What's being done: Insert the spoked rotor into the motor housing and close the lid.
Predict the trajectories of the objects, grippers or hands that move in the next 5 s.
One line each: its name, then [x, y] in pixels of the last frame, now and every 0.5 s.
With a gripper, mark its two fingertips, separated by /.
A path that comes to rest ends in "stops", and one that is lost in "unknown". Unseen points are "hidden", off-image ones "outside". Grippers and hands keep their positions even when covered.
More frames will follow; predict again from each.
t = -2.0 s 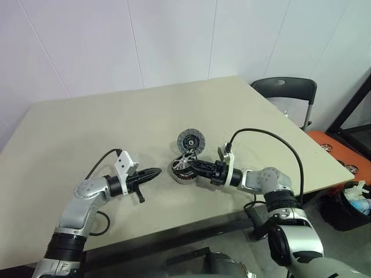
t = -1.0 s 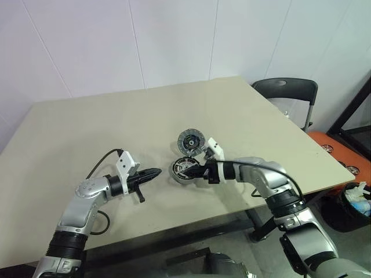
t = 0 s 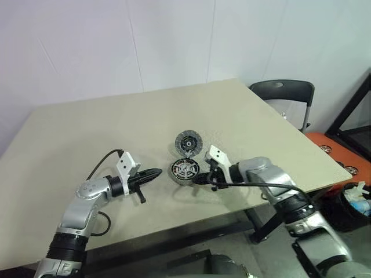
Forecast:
spoked rotor: [185, 169] [185, 170] [185, 170] [187, 168] [191, 163] [192, 159] [193, 159] [195, 166] [191, 174] [187, 177] [187, 177]
round motor housing: [185, 172] [185, 172] [185, 172] [187, 171] [191, 166] [192, 162] [193, 162] [194, 169] [191, 177] [187, 180] [186, 180]
round gray motor lid: [189, 144] [189, 144] [189, 144] [196, 146] [211, 152] [222, 155] [223, 157] [224, 161] [219, 164] [213, 164] [213, 163]
right gripper: [192, 179]/[192, 181] [196, 182]/[197, 184] [196, 184]/[197, 186] [194, 183]/[195, 184] [193, 176]/[193, 177] [191, 170]/[191, 172] [192, 170]/[192, 172] [196, 178]/[197, 179] [195, 180]/[196, 182] [189, 172]/[190, 174] [209, 135]/[210, 136]

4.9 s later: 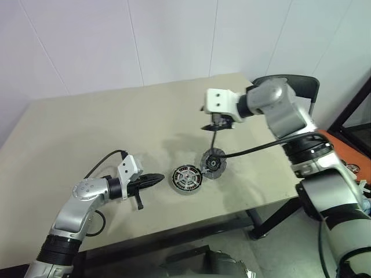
round gray motor lid: [213, 163] [210, 163] [206, 162] [196, 171] [189, 176] [192, 179] [187, 178] [183, 175] [183, 174] [183, 175] [189, 178]
right gripper: [201, 128]/[201, 129] [244, 164]/[245, 166] [210, 160]/[211, 162] [200, 161]/[200, 163] [188, 157]/[188, 164] [186, 167]/[184, 185] [184, 168]/[181, 185] [180, 165]/[177, 180] [180, 164]/[176, 179] [181, 163]/[176, 179] [186, 166]/[182, 184]

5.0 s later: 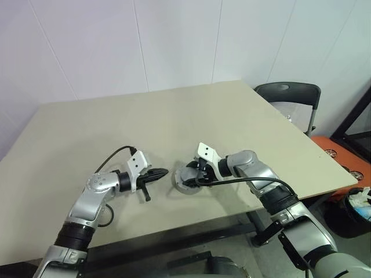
round motor housing: [189, 181] [189, 181] [190, 182] [190, 182] [189, 182] [173, 182] [164, 183] [163, 183] [164, 179] [165, 176] [167, 160]
round gray motor lid: [189, 178] [189, 179] [190, 179] [190, 179] [189, 179] [173, 179] [164, 180] [163, 180] [164, 177] [165, 173] [167, 158]
left gripper: [169, 171]/[168, 170] [183, 173]/[182, 171] [188, 175]/[187, 174] [188, 177]/[187, 175] [188, 177]/[187, 175] [177, 170]/[176, 168] [173, 168]/[171, 166] [173, 167]/[171, 165] [176, 158]/[174, 157] [167, 143]/[165, 142] [154, 137]/[153, 135]
right gripper: [186, 166]/[182, 184] [187, 167]/[183, 184] [189, 166]/[184, 184] [205, 167]/[198, 181] [206, 176]/[205, 180] [175, 177]/[177, 181] [163, 175]/[167, 183] [165, 174]/[168, 183] [165, 168]/[168, 178] [165, 163]/[168, 174] [168, 148]/[171, 159]

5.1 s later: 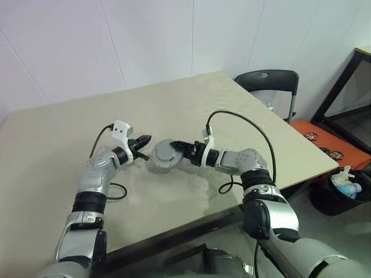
round motor housing: [167, 155] [169, 138] [171, 139] [171, 142] [171, 146] [171, 148] [136, 139] [106, 147] [100, 153] [97, 156] [94, 160]
round gray motor lid: [167, 153] [169, 136] [170, 137] [171, 140] [171, 144] [171, 147] [136, 137] [106, 144] [100, 151] [97, 154] [93, 157]
left gripper: [151, 137]/[151, 136] [141, 143]/[143, 139] [150, 148]/[154, 137] [156, 148]/[160, 136] [163, 147]/[166, 136] [168, 147]/[170, 136] [132, 138]/[131, 127] [101, 147]/[99, 136] [97, 155]/[94, 144] [95, 158]/[92, 145] [83, 171]/[74, 155]
right gripper: [169, 144]/[172, 154] [173, 127]/[176, 138] [175, 127]/[177, 138] [175, 127]/[178, 138] [175, 127]/[179, 138] [175, 124]/[180, 137] [176, 125]/[181, 136] [177, 126]/[184, 137] [178, 127]/[185, 137] [177, 129]/[184, 139] [175, 132]/[184, 141]

